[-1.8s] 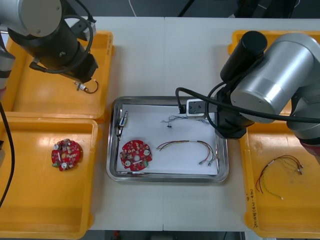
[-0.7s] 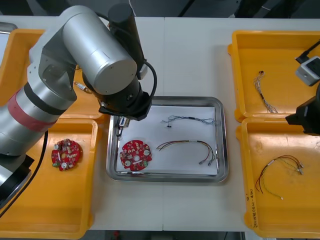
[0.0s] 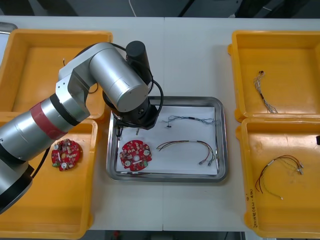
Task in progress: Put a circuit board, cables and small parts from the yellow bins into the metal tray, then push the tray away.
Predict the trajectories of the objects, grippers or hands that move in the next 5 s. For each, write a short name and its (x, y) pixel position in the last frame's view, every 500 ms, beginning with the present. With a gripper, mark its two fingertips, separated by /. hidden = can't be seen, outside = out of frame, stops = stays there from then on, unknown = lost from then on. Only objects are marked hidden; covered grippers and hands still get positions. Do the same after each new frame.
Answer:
left gripper: (137, 122)/(142, 124) (138, 121)/(144, 123) (138, 120)/(144, 121) (135, 119)/(147, 122) (134, 115)/(146, 118) (121, 94)/(133, 98) (88, 86)/(92, 97) (63, 91)/(67, 104) (50, 97)/(55, 109) (37, 102)/(42, 115) (26, 107)/(32, 120)
right gripper: (318, 140)/(319, 130) outside outside outside outside (310, 149)/(319, 137) (280, 140)/(290, 128) (243, 146)/(250, 134) (219, 157)/(224, 144) (195, 168)/(197, 155) (176, 177)/(176, 164)

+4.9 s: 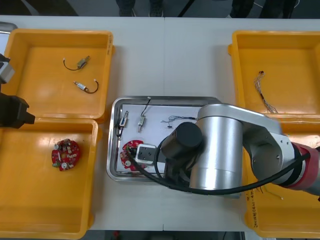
small metal solenoid with black wire: (142, 119) (142, 119) (142, 119) (144, 116) (145, 112) (143, 107) (144, 97) (147, 85) (149, 74) (149, 65) (147, 56)
metal tray: (167, 139) (167, 139) (167, 139) (168, 137) (168, 133) (166, 127) (167, 116) (169, 103) (170, 90) (170, 82) (167, 71)
round red circuit board: (135, 155) (135, 155) (135, 155) (136, 153) (137, 148) (135, 143) (137, 131) (139, 117) (142, 104) (141, 95) (138, 85)
thin grey cable bundle: (189, 121) (189, 121) (189, 121) (190, 119) (191, 116) (188, 110) (189, 100) (191, 88) (192, 77) (191, 70) (189, 61)
multicoloured cable harness: hidden hidden (190, 149) (190, 148) (191, 144) (189, 138) (190, 127) (191, 114) (192, 101) (191, 94) (189, 83)
small shiny cylindrical part with wire: (122, 123) (122, 123) (122, 123) (123, 120) (125, 116) (123, 112) (125, 101) (127, 89) (130, 77) (130, 69) (129, 60)
right gripper: (176, 176)/(176, 163) (174, 182)/(174, 170) (172, 187)/(172, 175) (171, 183)/(171, 175) (171, 177)/(171, 174) (169, 170)/(169, 166) (168, 157)/(168, 153) (167, 142)/(167, 138) (166, 127)/(166, 124) (166, 119)/(166, 115) (166, 107)/(166, 103)

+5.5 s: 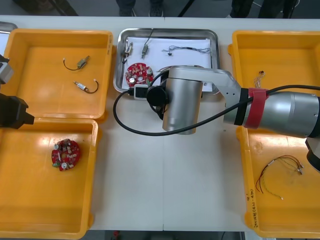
small metal solenoid with black wire: (146, 47) (149, 41) (152, 35) stops
metal tray: (167, 61) (170, 54) (172, 49) stops
round red circuit board: (139, 76) (143, 68) (145, 62) stops
thin grey cable bundle: (186, 50) (189, 43) (190, 37) hidden hidden (191, 39) stops
multicoloured cable harness: (187, 73) (190, 65) (192, 59) stops
small shiny cylindrical part with wire: (128, 52) (131, 44) (134, 39) stops
right gripper: (167, 95)/(167, 91) (169, 88)/(169, 84) (171, 84)/(171, 79) (172, 89)/(173, 79) (181, 98)/(184, 85) (203, 99)/(205, 87) (236, 91)/(241, 79) (269, 102)/(276, 91) (296, 126)/(303, 115) (313, 142)/(319, 131) (315, 145)/(319, 134)

